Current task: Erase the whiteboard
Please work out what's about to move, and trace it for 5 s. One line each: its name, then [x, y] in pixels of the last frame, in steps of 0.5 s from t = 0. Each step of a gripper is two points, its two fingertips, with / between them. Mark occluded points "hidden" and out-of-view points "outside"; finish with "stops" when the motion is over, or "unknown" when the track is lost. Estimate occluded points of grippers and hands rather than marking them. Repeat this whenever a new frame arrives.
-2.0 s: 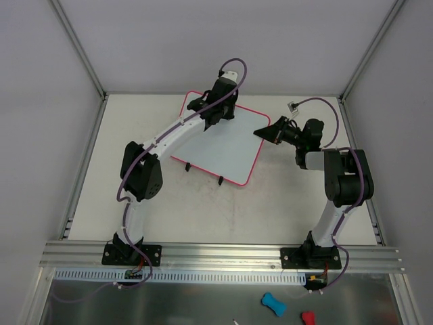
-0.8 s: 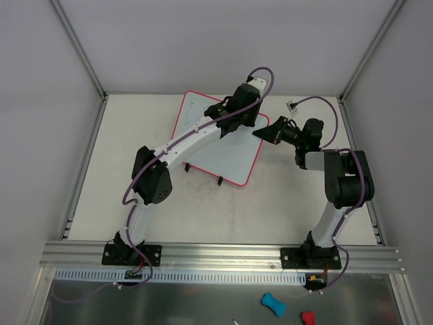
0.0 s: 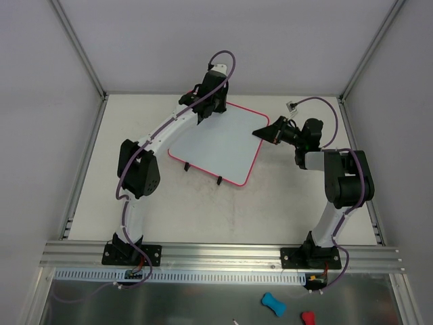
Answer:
green eraser: hidden hidden [187, 110] [186, 120] [182, 133] [185, 124] [191, 104] [192, 95] [186, 108] [185, 108] [194, 90]
robot's left gripper: [219, 103]/[224, 104] [208, 105]/[212, 105] [187, 108]/[191, 107] [185, 120]/[189, 120] [181, 134]/[185, 133] [186, 121]/[190, 120] [191, 100]/[195, 99] [192, 92]/[196, 92] [181, 116]/[185, 116] [184, 105]/[188, 104] [193, 87]/[196, 87]

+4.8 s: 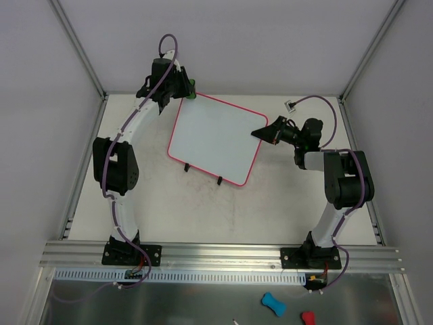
green eraser: [191, 89] [202, 92] [185, 94] [172, 98] [148, 113] [144, 130] [145, 137] [145, 140] [152, 162] [159, 172] [158, 181]
robot's left gripper: [190, 89]/[194, 88] [201, 91]/[205, 91] [180, 92]/[184, 91] [176, 96]/[180, 95] [142, 114]/[145, 112] [143, 132]/[146, 130] [144, 139]/[147, 136] [144, 140]/[148, 138] [151, 162]/[154, 160] [158, 173]/[161, 171] [158, 181]/[161, 179]
robot's right gripper: [252, 133]/[252, 133] [252, 133]/[252, 133] [252, 133]/[252, 133] [252, 133]/[252, 133] [251, 132]/[252, 132] [253, 133]/[254, 133] [253, 134]/[255, 136] [262, 133]/[265, 136] [282, 126]/[288, 132] [288, 140]/[302, 148] [284, 162]/[300, 168]

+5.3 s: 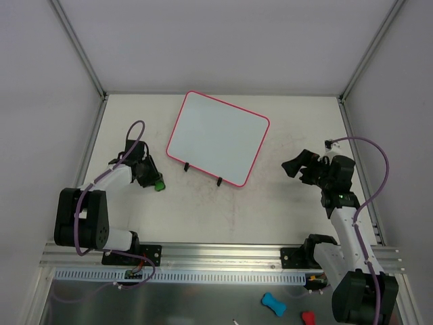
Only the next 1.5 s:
robot's left gripper: [158, 183]/[162, 180] [152, 180]/[166, 173] [152, 174]/[170, 167] [157, 179]/[174, 175]

